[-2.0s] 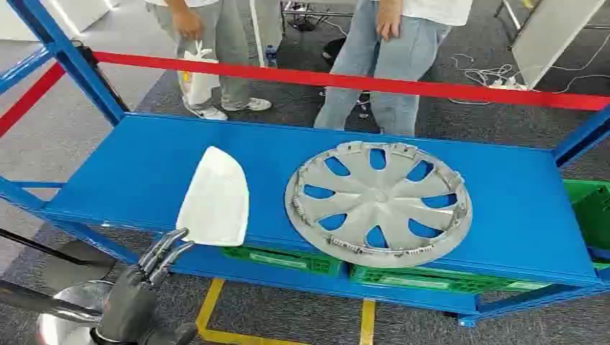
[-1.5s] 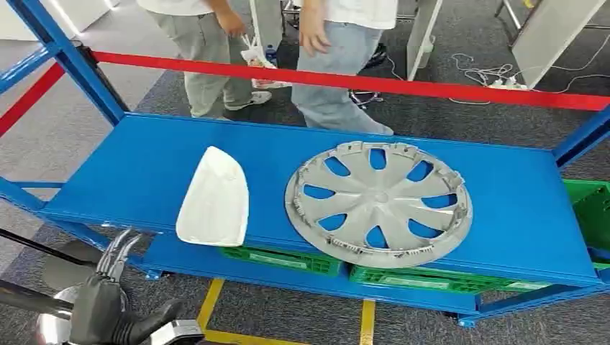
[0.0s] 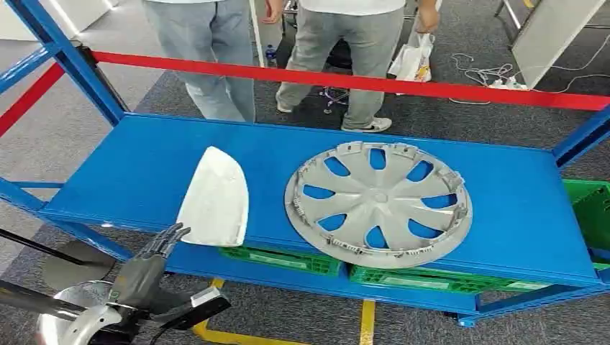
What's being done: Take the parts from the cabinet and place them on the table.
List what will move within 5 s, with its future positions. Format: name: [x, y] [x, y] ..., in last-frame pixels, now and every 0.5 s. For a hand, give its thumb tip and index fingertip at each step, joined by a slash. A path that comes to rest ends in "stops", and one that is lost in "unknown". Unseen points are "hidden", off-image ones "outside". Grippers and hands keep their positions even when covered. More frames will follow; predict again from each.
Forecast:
white plastic mirror cover: [214, 198] [214, 198] [214, 198] [214, 198] [214, 198] [214, 198] [210, 200] [196, 200] [187, 182] [181, 173] [178, 175]
left robot hand: [198, 297]/[191, 229] [209, 277]/[199, 219] [217, 271]/[211, 215] [220, 273]/[216, 218] [223, 275]/[221, 220] [222, 273]/[224, 222] [216, 244]/[223, 234] [219, 239]/[225, 229] [216, 219]/[218, 209] [211, 213]/[214, 205] [209, 215]/[211, 207]

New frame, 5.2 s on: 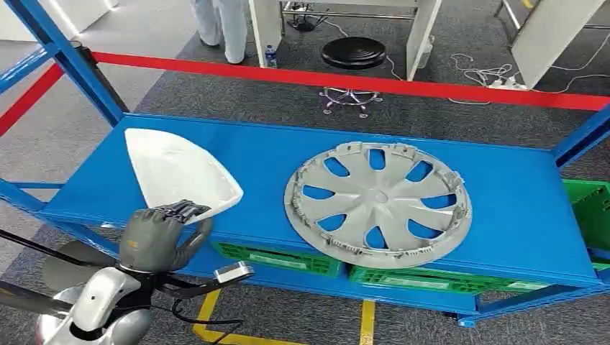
white plastic mirror cover: [177, 175] [174, 177] [169, 181] [165, 181] [164, 182] [161, 184] [154, 187] [152, 188] [148, 187] stops
left robot hand: [208, 215]/[210, 208] [206, 218]/[208, 212] [200, 221]/[202, 212] [197, 222]/[199, 213] [195, 224]/[197, 214] [193, 225]/[194, 215] [186, 226]/[187, 216] [184, 225]/[184, 215] [182, 225]/[181, 215] stops

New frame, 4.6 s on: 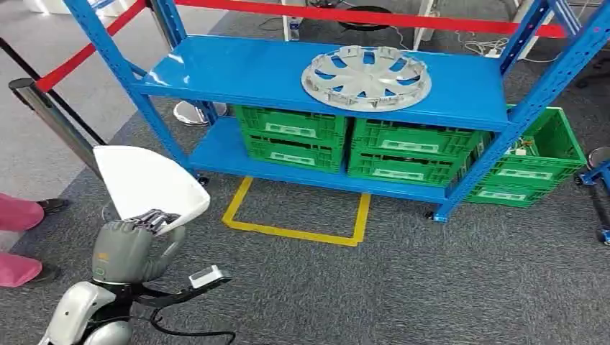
white plastic mirror cover: [148, 188] [144, 186] [145, 188] [136, 191] [132, 191] [132, 192] [136, 192] [142, 187] [145, 184] [143, 184] [150, 184]
left robot hand: [180, 225]/[180, 215] [177, 223]/[176, 213] [179, 225]/[177, 216] [168, 225]/[166, 216] [165, 227]/[163, 217] [165, 226]/[163, 217] [169, 226]/[166, 217] [172, 222]/[171, 213] [174, 221]/[173, 211] [173, 219]/[173, 210] [179, 220]/[178, 210]

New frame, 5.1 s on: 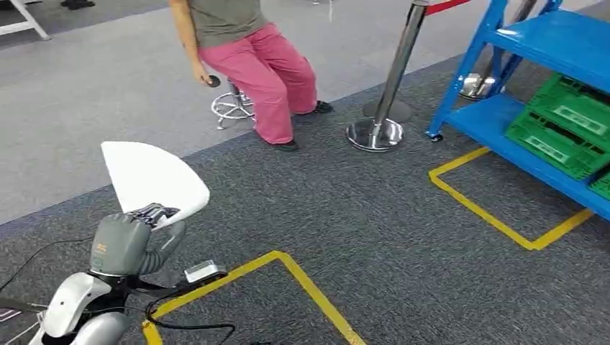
left robot hand: [180, 220]/[179, 211] [173, 220]/[172, 210] [172, 220]/[169, 210] [172, 221]/[168, 211] [170, 221]/[167, 211] [171, 221]/[167, 211] [173, 220]/[170, 210] stops

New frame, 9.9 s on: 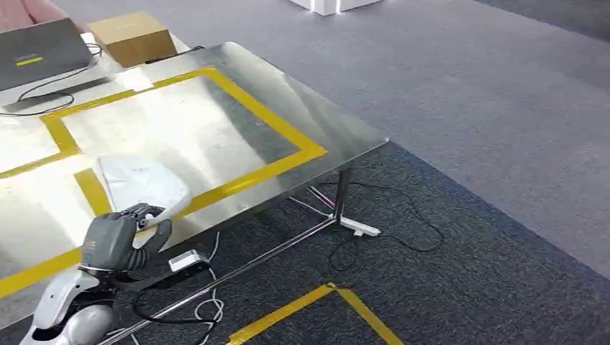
white plastic mirror cover: [141, 191] [141, 192] [142, 193] [146, 194] [158, 194] [169, 194] [192, 196] [215, 197] [224, 192] [218, 185] [217, 183]
left robot hand: [168, 220]/[164, 210] [168, 221]/[165, 211] [168, 222]/[166, 212] [173, 224]/[171, 214] [183, 225]/[182, 215] [192, 226]/[192, 216] [209, 231]/[213, 220] [227, 234]/[235, 222] [238, 226]/[246, 215] [236, 216]/[244, 205] [234, 215]/[243, 202]

